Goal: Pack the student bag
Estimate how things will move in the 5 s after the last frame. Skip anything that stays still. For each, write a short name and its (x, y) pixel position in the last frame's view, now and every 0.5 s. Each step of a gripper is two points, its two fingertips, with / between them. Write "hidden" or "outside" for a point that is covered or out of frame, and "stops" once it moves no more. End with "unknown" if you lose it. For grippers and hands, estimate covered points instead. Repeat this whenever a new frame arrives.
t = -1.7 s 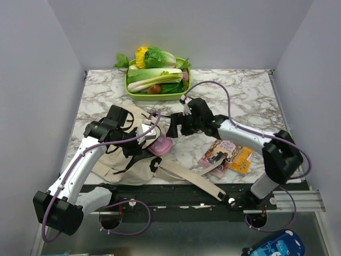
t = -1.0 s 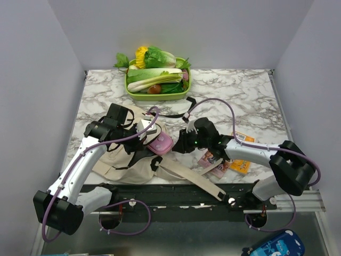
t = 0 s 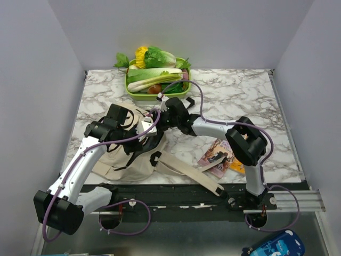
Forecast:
beige backpack: (129, 146) (128, 145) (127, 144) (125, 138) (123, 131) stops
orange and green Treehouse book: hidden hidden hidden (134, 153) (134, 153) (134, 153) (134, 153) (134, 153) (134, 153) (146, 151) (164, 150)
robot's left gripper: (143, 149)/(143, 149) (142, 148)/(142, 148) (130, 141)/(130, 141) (116, 129)/(116, 129) (116, 111)/(116, 111) (122, 114)/(123, 114) (123, 113)/(123, 113) stops
robot's right gripper: (147, 130)/(149, 129) (149, 131)/(157, 129) (177, 132)/(186, 132) (171, 139)/(180, 138) (165, 137)/(176, 133) (146, 162)/(156, 152) (144, 173)/(148, 155) (142, 169)/(144, 152) (141, 168)/(142, 157) (147, 164)/(147, 162) (179, 166)/(180, 165)

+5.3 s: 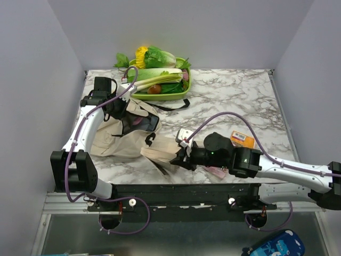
beige backpack: (125, 131) (125, 134) (125, 136) (124, 138) (123, 140) (122, 140) (122, 141) (118, 141) stops
orange and green Treehouse book: (161, 153) (157, 147) (160, 145) (160, 142) (160, 139) (160, 138) (158, 138) (149, 140) (146, 142) (148, 141) (149, 138)
robot's left gripper: (125, 115)/(125, 115) (130, 122)/(130, 122) (134, 130)/(134, 131) (135, 132)/(135, 132) (135, 132)/(135, 132) (136, 133)/(136, 133) (136, 134)/(136, 134) stops
robot's right gripper: (171, 159)/(172, 157) (168, 148)/(169, 145) (169, 143)/(170, 140) (156, 135)/(156, 133) (143, 148)/(151, 131) (179, 122)/(191, 119) (171, 136)/(180, 136) (166, 135)/(171, 136) (155, 137)/(162, 137) (157, 140)/(166, 139) (160, 142)/(161, 142)

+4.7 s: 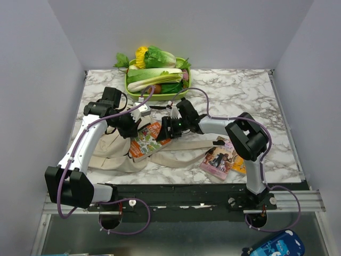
orange and green Treehouse book: (149, 141) (149, 136) (150, 131) (146, 127) hidden hidden (136, 133) (136, 133) (136, 133) hidden hidden
robot's left gripper: (138, 135)/(138, 135) (138, 135)/(138, 135) (139, 135)/(139, 135) (140, 133)/(140, 133) (141, 132)/(141, 132) stops
robot's right gripper: (157, 140)/(164, 139) (159, 142)/(160, 143) (162, 131)/(163, 133) (154, 123)/(156, 125) (137, 123)/(139, 125) (127, 129)/(130, 131) (142, 136)/(150, 135) (152, 121)/(156, 120) (147, 130)/(153, 129) (138, 132)/(151, 131) (148, 134)/(148, 134)

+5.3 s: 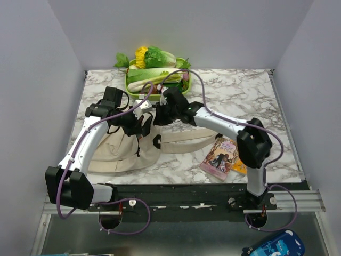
beige backpack: (122, 142) (123, 142) (123, 142) (123, 142) (124, 143) (129, 144) (132, 143) (132, 142) (131, 142) (139, 141) (161, 141)
pink pencil case: hidden hidden hidden hidden hidden (149, 131) (149, 128) (149, 127) (147, 127) (156, 128) (177, 129)
orange and green Treehouse book: (136, 134) (136, 134) (136, 134) (136, 134) hidden (138, 142) (139, 143) (139, 142) (138, 142) (147, 141) (168, 139)
robot's right gripper: (155, 123)/(156, 123) (160, 136)/(173, 131) (153, 127)/(164, 126) (146, 131)/(155, 130) (151, 131)/(151, 131) (163, 130)/(163, 130) (159, 134)/(171, 126) (151, 131)/(151, 131) (146, 131)/(146, 131) (144, 147)/(144, 147) (187, 119)/(198, 120)

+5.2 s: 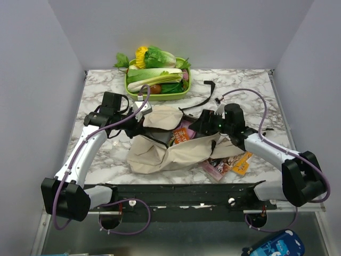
beige backpack: (168, 140) (158, 138) (148, 137) (139, 136) (132, 137) stops
pink pencil case: (185, 130) (175, 129) (166, 128) (156, 128) (148, 128) stops
orange and green Treehouse book: (175, 139) (163, 138) (150, 137) (140, 137) (132, 139) stops
pink illustrated book: (221, 161) (220, 161) (220, 161) (218, 160) (215, 159) (215, 159) (213, 158) (213, 158) (213, 158) (210, 160) (208, 161)
thin yellow-orange book: (240, 156) (240, 156) (239, 157) (239, 157) (239, 157) (239, 157) (239, 157) (239, 157) (239, 158) (236, 162) (234, 163)
robot's left gripper: (145, 131)/(145, 131) (139, 126)/(139, 126) (121, 118)/(121, 118) (114, 119)/(114, 119) (111, 120)/(111, 120) (113, 120)/(113, 120) (114, 120)/(114, 120) stops
robot's right gripper: (190, 126)/(201, 127) (162, 142)/(172, 136) (179, 126)/(193, 119) (211, 147)/(227, 150) (223, 153)/(240, 160) (220, 154)/(236, 160) (211, 164)/(223, 167) (216, 153)/(230, 156) (227, 141)/(241, 146) (221, 149)/(233, 155) (220, 156)/(234, 164)

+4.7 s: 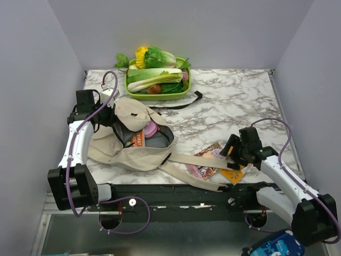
pink illustrated book: (208, 162) (207, 159) (206, 155) (205, 151) (197, 134) (197, 134) (197, 134) (193, 131) (192, 129) (198, 118) (178, 126)
thin yellow-orange book: (234, 165) (233, 160) (232, 154) (230, 146) (219, 121) stops
robot's left gripper: (116, 119)/(116, 119) (116, 119)/(116, 119) (116, 117)/(116, 117) (116, 116)/(116, 116) (115, 117)/(115, 117) (115, 117)/(115, 117) (116, 117)/(116, 117) (130, 123)/(130, 123) (136, 130)/(136, 130) (131, 119)/(131, 119) (132, 115)/(132, 115)
robot's right gripper: (221, 153)/(233, 160) (220, 158)/(234, 167) (216, 155)/(231, 163) (212, 141)/(228, 147) (203, 119)/(217, 125) (206, 120)/(220, 127) (201, 136)/(212, 144) (196, 130)/(203, 138) (199, 136)/(199, 137) (206, 121)/(206, 121) (187, 126)/(187, 126)

